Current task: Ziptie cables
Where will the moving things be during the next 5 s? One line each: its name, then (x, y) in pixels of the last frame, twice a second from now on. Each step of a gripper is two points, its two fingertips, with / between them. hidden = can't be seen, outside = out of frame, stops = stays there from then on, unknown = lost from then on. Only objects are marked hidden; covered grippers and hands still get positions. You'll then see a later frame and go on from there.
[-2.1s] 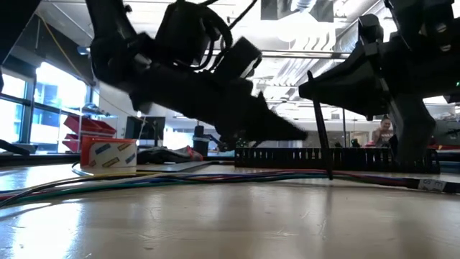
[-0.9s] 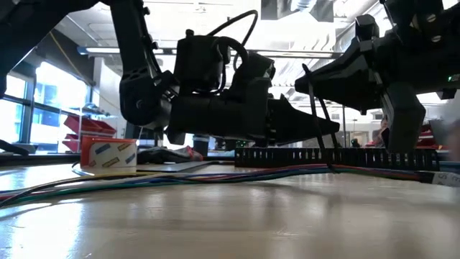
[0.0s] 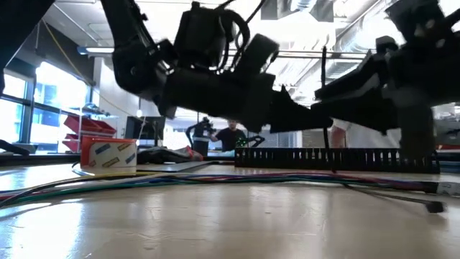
black zip tie: (339, 170) (326, 173) (321, 174) (321, 175) (321, 176) (310, 158) (312, 170) (327, 167) hidden (402, 135) (441, 94)
robot's left gripper: (333, 121)/(333, 121) (322, 155)/(322, 155) (317, 162)/(317, 162) (316, 161)/(316, 161) (315, 162)/(315, 162) (315, 161)/(315, 161) (318, 157)/(318, 157) (326, 147)/(326, 147) (315, 138)/(315, 138) (294, 79)/(294, 79) outside
robot's right gripper: (312, 108)/(315, 96) (358, 66)/(363, 60) (372, 74)/(356, 59) (406, 191)/(365, 158) (387, 209)/(343, 174) (318, 215)/(312, 209) (336, 173)/(336, 173) (341, 165)/(341, 165) (333, 153)/(333, 153) (342, 101)/(342, 101) outside

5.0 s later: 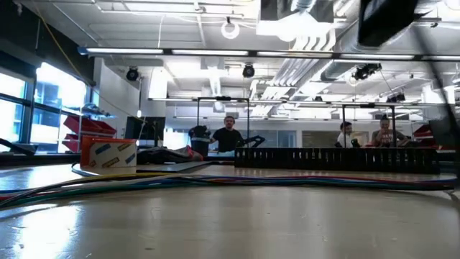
black zip tie: (441, 94) hidden hidden hidden hidden hidden hidden (391, 99) (336, 108) (349, 114) (397, 97)
robot's left gripper: outside outside outside outside outside outside outside outside outside (348, 62)/(348, 62) outside

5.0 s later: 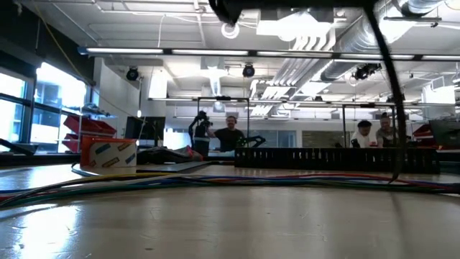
black zip tie: (397, 97) (372, 89) (342, 81) (359, 68) (338, 78) (247, 106) (231, 127) (262, 142) (292, 161) (285, 160) (280, 173)
multicolored cable bundle: (230, 183) (230, 183) (230, 183) (230, 183) (230, 183) (184, 174) (174, 168) (198, 170) (194, 168) (190, 169) (224, 180)
robot's left gripper: outside outside outside outside outside (185, 39)/(185, 39) (200, 93)/(200, 93) (233, 107)/(233, 107) (238, 141)/(238, 141) (228, 140)/(228, 140) (224, 146)/(224, 146)
robot's right gripper: outside outside/(394, 36) (293, 67)/(300, 82) (385, 121)/(379, 125) outside (332, 150)/(332, 150) (275, 94)/(275, 94) (350, 156)/(350, 156) (332, 132)/(332, 132) (364, 94)/(364, 94) (397, 194)/(398, 194)

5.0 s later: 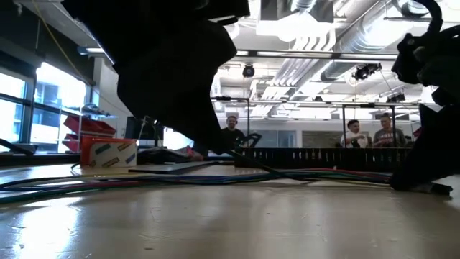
black zip tie: (280, 173) (284, 176) (286, 176) (287, 176) (289, 177) (319, 183) (323, 183) (325, 183) (328, 185) (331, 186) (332, 188)
robot's left gripper: (224, 146)/(224, 146) (223, 149)/(223, 149) (226, 148)/(226, 148) (231, 146)/(231, 146) (248, 140)/(248, 140) (248, 123)/(259, 129) (220, 130)/(225, 137) (240, 175)/(240, 176) (241, 177)/(241, 177) (251, 113)/(251, 113) (223, 92)/(223, 92)
robot's right gripper: (397, 194)/(398, 194) (383, 135)/(397, 132) (343, 173)/(362, 169) (304, 177)/(316, 178) (278, 165)/(280, 165) (305, 126)/(314, 128) (418, 138)/(418, 142) outside outside outside (394, 124)/(394, 124)

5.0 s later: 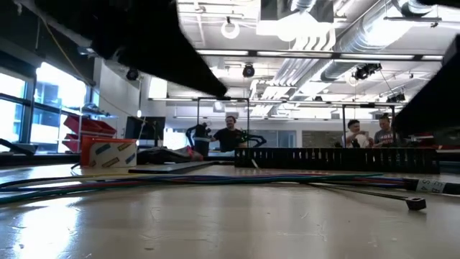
robot's left gripper: (223, 92)/(223, 92) (206, 40)/(209, 34) (207, 41)/(207, 31) (202, 42)/(197, 29) (206, 47)/(201, 34) (232, 61)/(232, 48) (241, 76)/(242, 76) (249, 93)/(255, 94) (232, 107)/(238, 110) (231, 104)/(240, 102) (231, 100)/(240, 97)
robot's right gripper: (394, 124)/(394, 124) (335, 73)/(327, 81) (338, 94)/(324, 98) (336, 87)/(324, 95) (330, 88)/(316, 92) (287, 93)/(284, 95) (277, 89)/(277, 90) (285, 112)/(282, 107) (311, 119)/(297, 113) (443, 165)/(389, 145) (386, 218)/(345, 196)

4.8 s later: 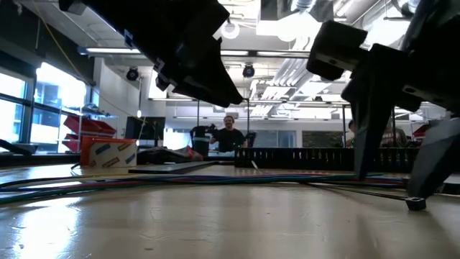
black zip tie: (332, 188) (327, 188) (319, 188) (306, 186) (312, 151) (323, 126) (325, 123) stops
robot's left gripper: (230, 102)/(239, 100) (232, 98)/(241, 96) (237, 93)/(247, 89) (237, 92)/(246, 88) (236, 74)/(246, 68) (308, 81)/(322, 69) (316, 80)/(332, 65) (321, 60)/(336, 43) (323, 57)/(338, 38) (324, 57)/(338, 40) (330, 55)/(336, 46)
robot's right gripper: (406, 209)/(361, 187) (372, 217)/(330, 199) (361, 233)/(331, 223) (311, 230)/(311, 230) (298, 108)/(298, 108) (341, 74)/(341, 74) (332, 68)/(332, 68) (330, 61)/(330, 61) (331, 63)/(331, 63) stops

